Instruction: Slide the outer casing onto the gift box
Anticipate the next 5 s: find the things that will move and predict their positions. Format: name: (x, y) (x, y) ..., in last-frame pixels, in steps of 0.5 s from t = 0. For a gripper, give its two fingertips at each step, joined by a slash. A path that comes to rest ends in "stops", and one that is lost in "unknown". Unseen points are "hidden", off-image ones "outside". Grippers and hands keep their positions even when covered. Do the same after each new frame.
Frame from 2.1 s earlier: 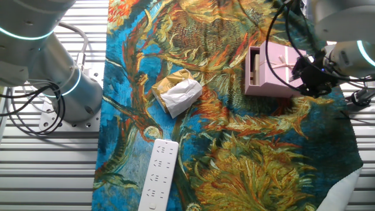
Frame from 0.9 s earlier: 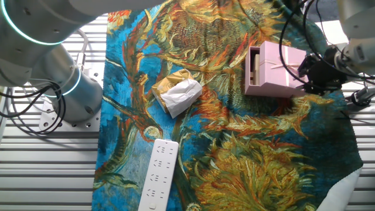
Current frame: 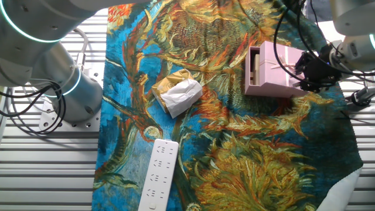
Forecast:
gripper: (293, 78)/(295, 84) (287, 78)/(289, 84) (284, 78)/(286, 84) (283, 78)/(285, 84) (285, 77)/(287, 83) (289, 77)/(291, 83) (291, 77)/(293, 83) (297, 76)/(299, 82) (299, 80)/(301, 86) (305, 81)/(307, 87) (310, 82)/(312, 88)

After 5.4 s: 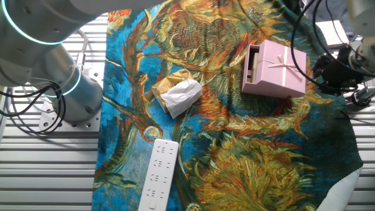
gripper: (311, 81)/(313, 87) (318, 81)/(320, 87) (316, 81)/(319, 87) (318, 77)/(324, 89) (322, 76)/(328, 88) (324, 76)/(329, 88) (322, 77)/(328, 89) (321, 78)/(327, 89) (320, 79)/(325, 90) stops

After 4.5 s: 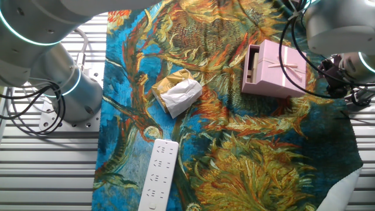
pink outer casing with ribbon bow: (282, 67) (282, 67) (282, 67) (282, 67) (282, 67) (282, 67) (281, 67) (280, 67) (279, 67) (276, 67) (274, 67)
gripper: (320, 80)/(326, 91) (319, 81)/(324, 92) (317, 82)/(323, 93) (316, 81)/(321, 92) (313, 81)/(317, 92) (311, 81)/(315, 92) (310, 80)/(314, 91) (307, 79)/(311, 90) (306, 78)/(310, 89) (303, 78)/(307, 89) (302, 77)/(306, 88)

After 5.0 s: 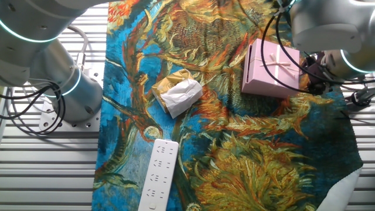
gripper: (302, 77)/(306, 88) (299, 75)/(303, 87) (297, 75)/(300, 86) (299, 74)/(303, 85) (299, 73)/(301, 79) (290, 76)/(291, 77) (291, 76)/(291, 76) (291, 76)/(291, 76) (289, 77)/(289, 77) (282, 77)/(282, 77) (270, 75)/(270, 75)

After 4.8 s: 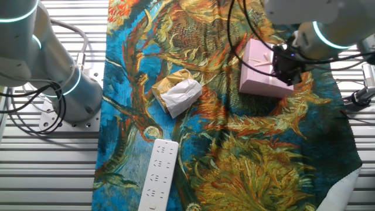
gripper: (274, 75)/(274, 75) (265, 75)/(265, 75) (259, 75)/(259, 75) (258, 75)/(258, 75) (258, 74)/(258, 74) (260, 74)/(260, 74) (264, 71)/(264, 71) (266, 67)/(266, 67) stops

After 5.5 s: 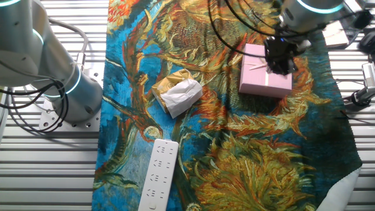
gripper: (270, 71)/(270, 71) (274, 84)/(274, 84) (273, 93)/(273, 93) (273, 99)/(273, 99) (275, 105)/(275, 105) (278, 111)/(278, 111) (279, 113)/(279, 113) (279, 113)/(279, 113) (279, 113)/(279, 113) (280, 114)/(280, 114) (303, 125)/(303, 125)

